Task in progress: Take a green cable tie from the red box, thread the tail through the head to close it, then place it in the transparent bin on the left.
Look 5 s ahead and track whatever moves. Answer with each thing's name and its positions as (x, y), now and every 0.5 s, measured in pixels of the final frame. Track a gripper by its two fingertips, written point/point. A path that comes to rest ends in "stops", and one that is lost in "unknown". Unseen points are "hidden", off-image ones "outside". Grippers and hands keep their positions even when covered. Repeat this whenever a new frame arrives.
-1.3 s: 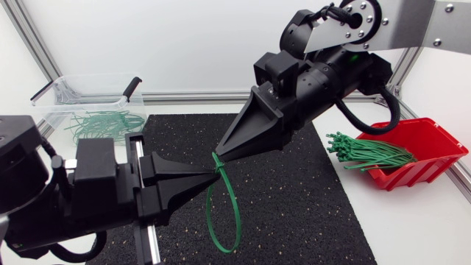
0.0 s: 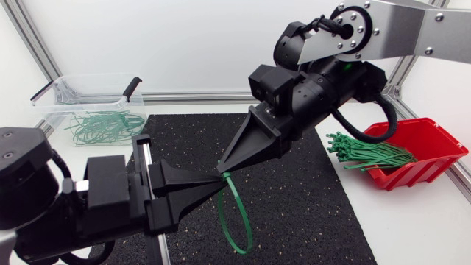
green cable tie: (234, 210) (237, 209) (216, 197) (149, 118) (85, 44) (99, 122) (102, 127) stops
robot's left gripper: (229, 185)/(229, 185) (238, 195)/(238, 195) (224, 196)/(224, 196) (137, 100)/(137, 100) (71, 39)/(71, 39) (80, 91)/(90, 90) (60, 68)/(94, 66) (61, 101)/(99, 100) (59, 128)/(99, 128) (56, 149)/(98, 149) (54, 160)/(96, 160)
robot's right gripper: (215, 173)/(215, 173) (217, 166)/(217, 166) (228, 170)/(233, 174) (256, 172)/(279, 169) (266, 178)/(289, 171) (271, 183)/(294, 175) (294, 160)/(320, 154) (345, 159)/(378, 149) (372, 163)/(414, 152) (369, 162)/(413, 156) (368, 161)/(410, 159)

